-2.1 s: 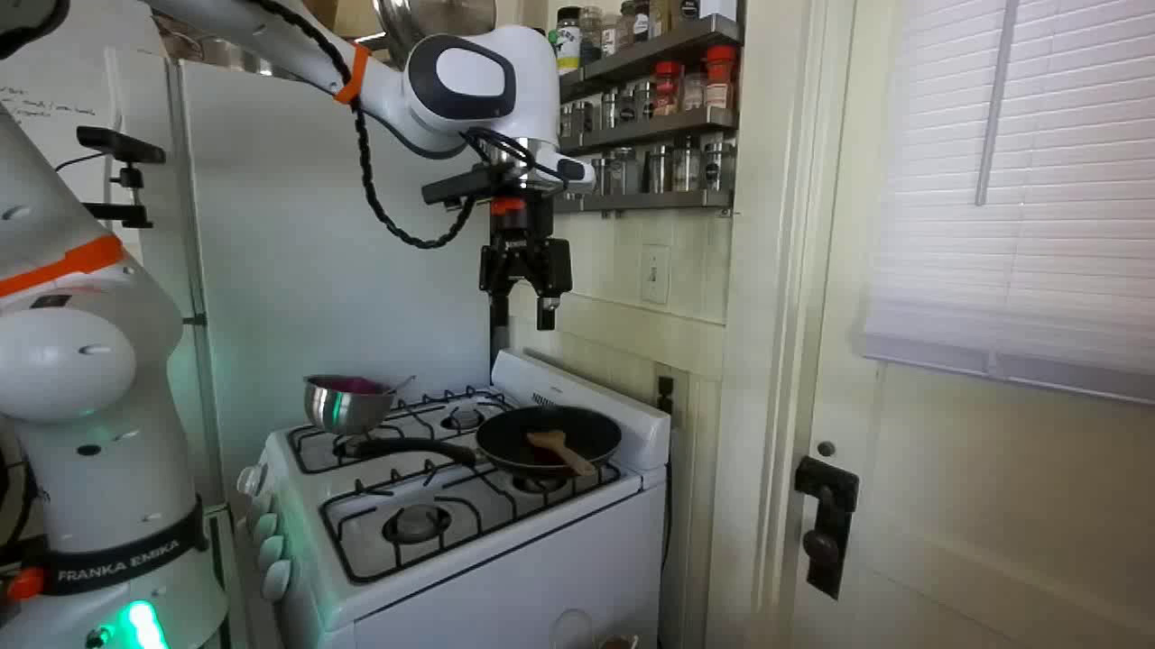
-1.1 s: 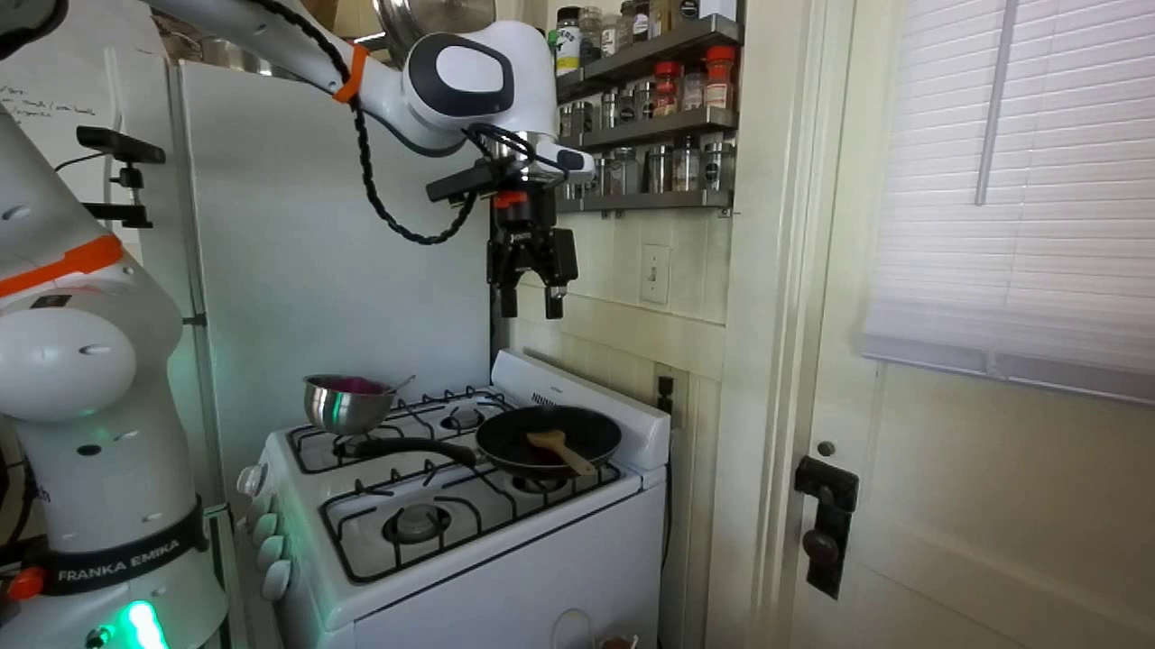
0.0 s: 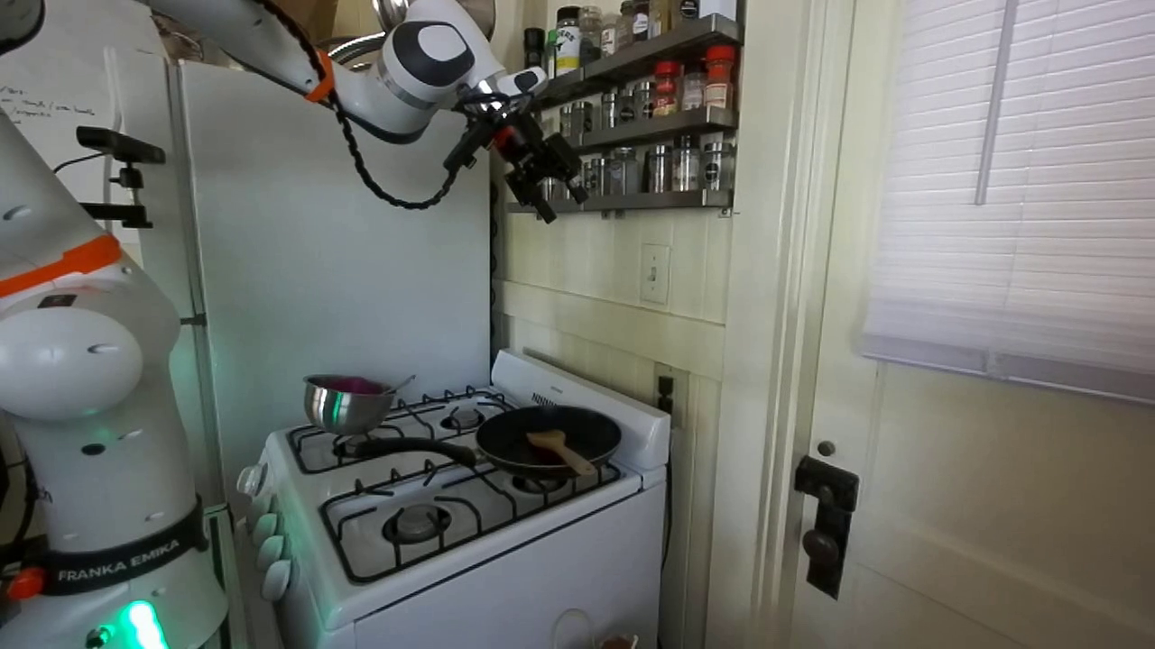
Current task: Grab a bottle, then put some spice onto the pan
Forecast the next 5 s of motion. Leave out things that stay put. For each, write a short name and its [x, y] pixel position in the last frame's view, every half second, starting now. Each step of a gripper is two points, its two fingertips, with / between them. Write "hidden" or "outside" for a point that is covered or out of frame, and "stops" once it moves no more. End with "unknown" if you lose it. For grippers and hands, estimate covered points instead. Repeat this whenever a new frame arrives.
gripper: [584, 202]/[554, 221] [596, 161]/[568, 185] [596, 141]/[568, 162] [600, 154]/[569, 171] [603, 142]/[572, 161] [605, 140]/[573, 156] [604, 140]/[573, 155] [604, 141]/[572, 153] [611, 145]/[578, 154] [621, 152]/[587, 161] [610, 170]/[577, 174]

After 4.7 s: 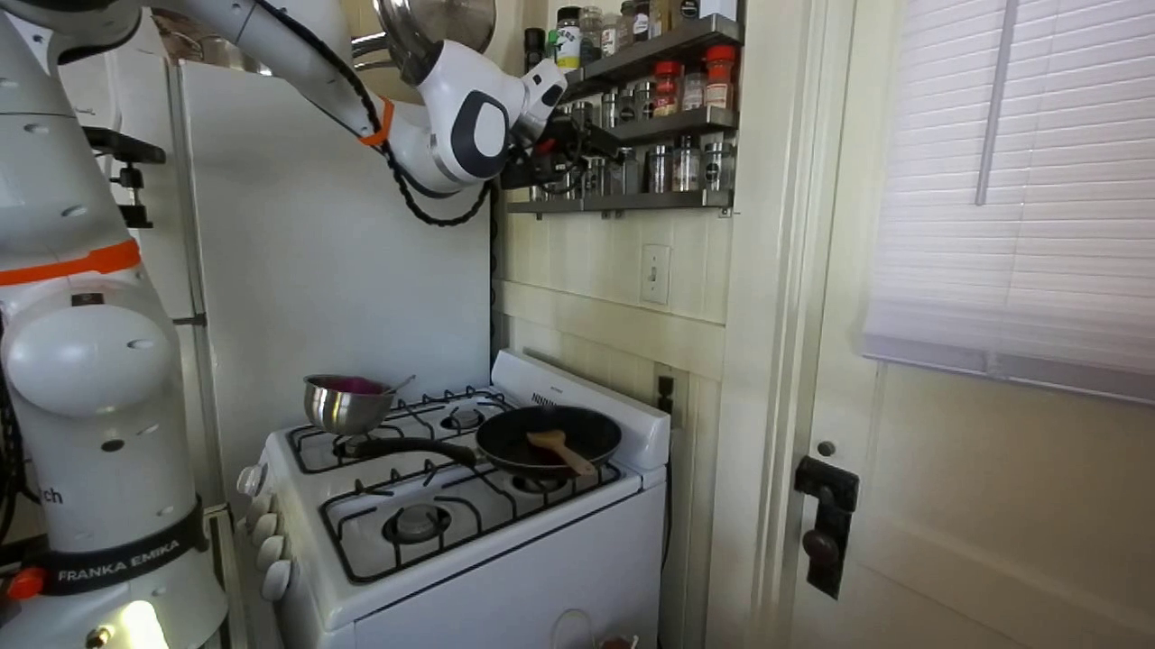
gripper: [620, 161]/[587, 168] [611, 169]/[577, 173] [623, 161]/[589, 166] [623, 164]/[589, 169] [632, 168]/[597, 175] [638, 174]/[604, 183] [639, 180]/[612, 187] stops

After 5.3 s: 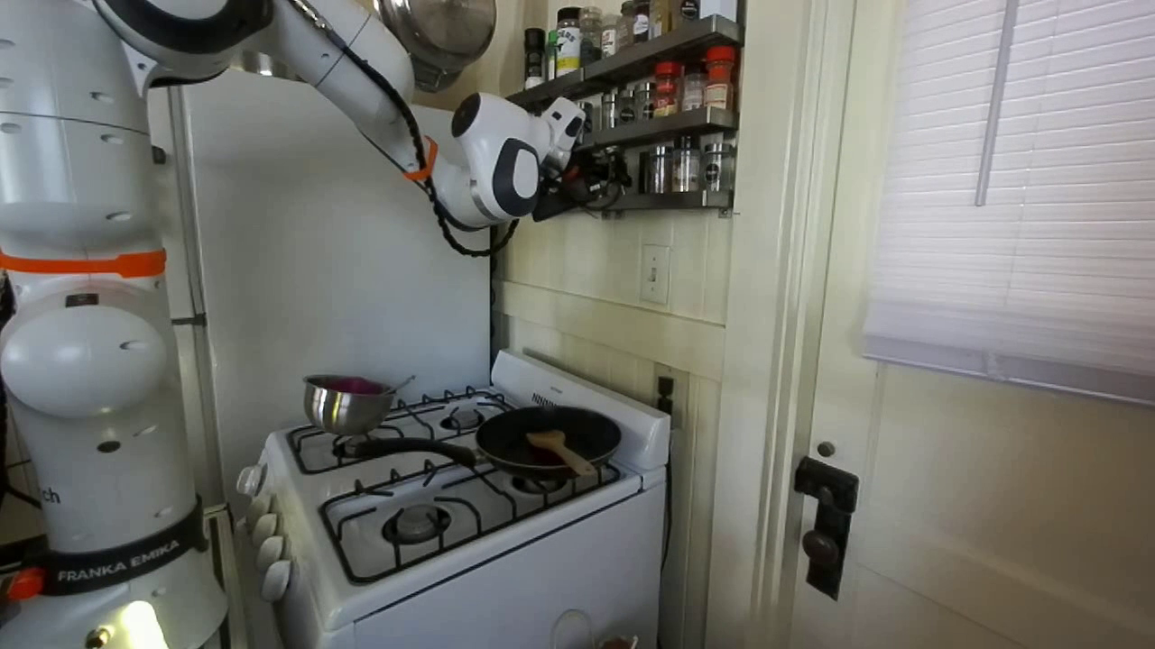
clear glass spice bottle: [624, 175] [624, 175] [624, 175] [624, 175] [624, 175] [624, 175] [624, 175] [624, 175] [615, 173] [604, 171] [591, 171]
gripper: [627, 183]/[610, 190] [622, 182]/[605, 189] [623, 179]/[606, 187] [622, 179]/[606, 187] [622, 178]/[605, 188] [621, 178]/[606, 188] [625, 177]/[609, 187] [622, 175]/[607, 187] [615, 169]/[601, 182] [600, 174]/[585, 187] [591, 170]/[577, 182]

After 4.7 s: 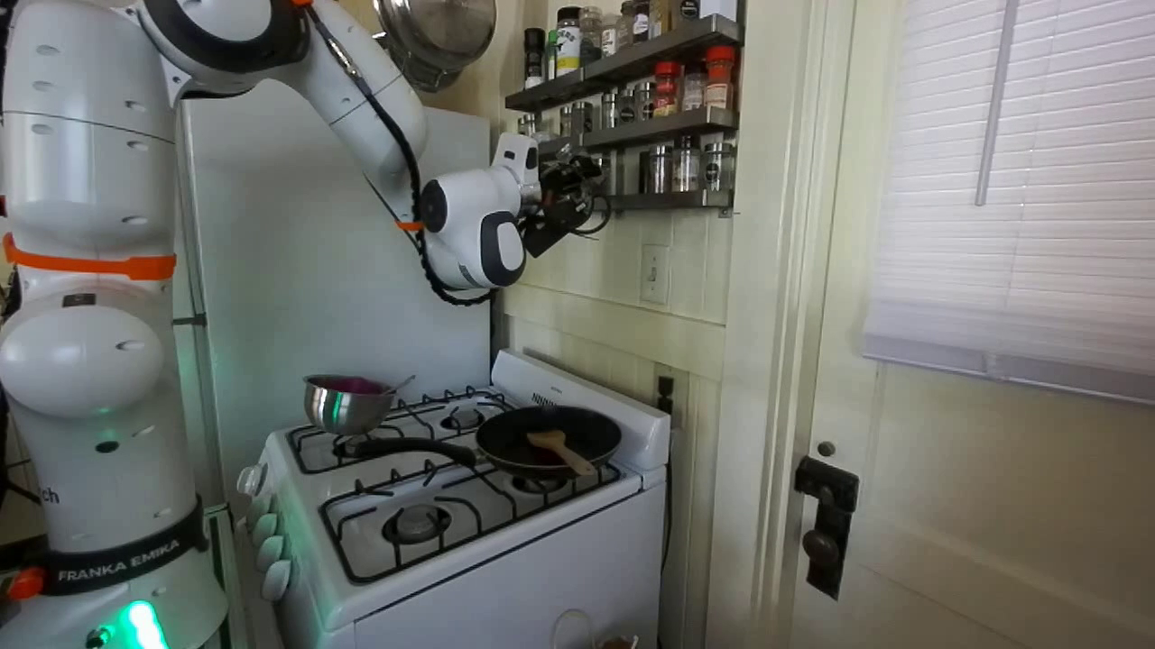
clear glass spice bottle: [599, 171] [584, 171] [575, 208] [565, 248] [568, 319] [563, 368] [556, 378] [553, 382] [520, 415] [502, 434] [496, 442]
gripper: [594, 172]/[580, 184] [592, 171]/[578, 182] [583, 200]/[572, 208] [572, 256]/[561, 262] [575, 330]/[561, 334] [571, 381]/[556, 390] [567, 378]/[552, 394] [567, 378]/[549, 396] [537, 411]/[515, 426] [511, 449]/[486, 462] [513, 444]/[488, 458]

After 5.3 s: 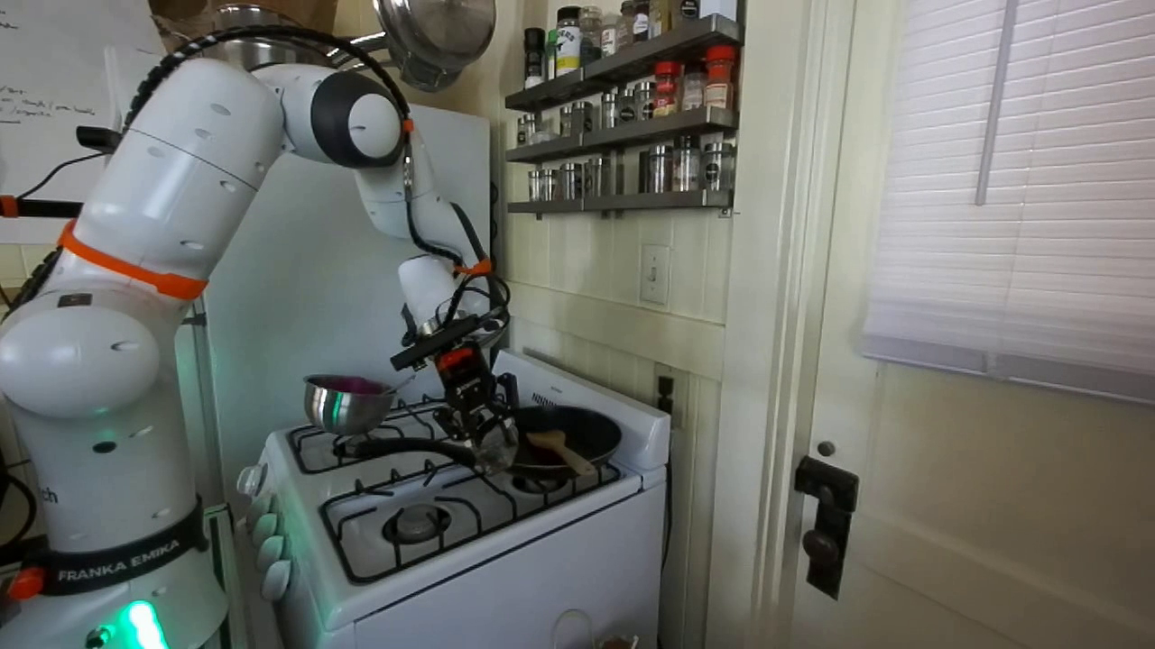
clear glass spice bottle: [496, 442] [497, 441] [505, 436] [533, 363] [522, 352] [536, 349] [540, 345] [535, 341] [533, 351] [518, 379] [499, 387]
gripper: [513, 444]/[488, 458] [515, 443]/[490, 457] [523, 430]/[498, 452] [558, 350]/[540, 377] [545, 345]/[530, 370] [558, 346]/[542, 372] [563, 345]/[549, 370] [551, 328]/[537, 352] [558, 347]/[541, 368] [533, 376]/[512, 390] [505, 411]/[483, 424]

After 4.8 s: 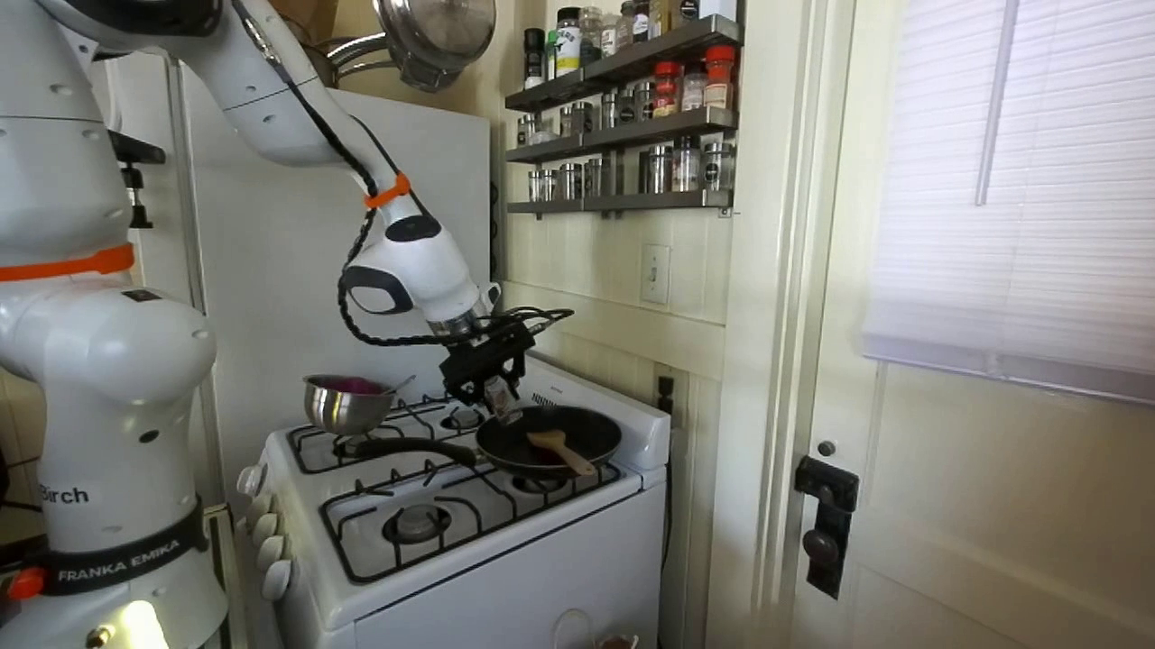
clear glass spice bottle: [502, 400] [496, 366] [489, 333] [483, 303] [478, 336] [470, 389] [461, 399] [462, 399] [445, 386] [447, 395] [452, 408]
gripper: [514, 396]/[492, 409] [504, 415]/[486, 430] [521, 350]/[508, 368] [493, 300]/[477, 317] [486, 331]/[466, 343] [480, 389]/[457, 398] [466, 402]/[445, 411] [468, 399]/[448, 409] [455, 385]/[441, 398] [432, 375]/[421, 387] [457, 405]/[446, 414]

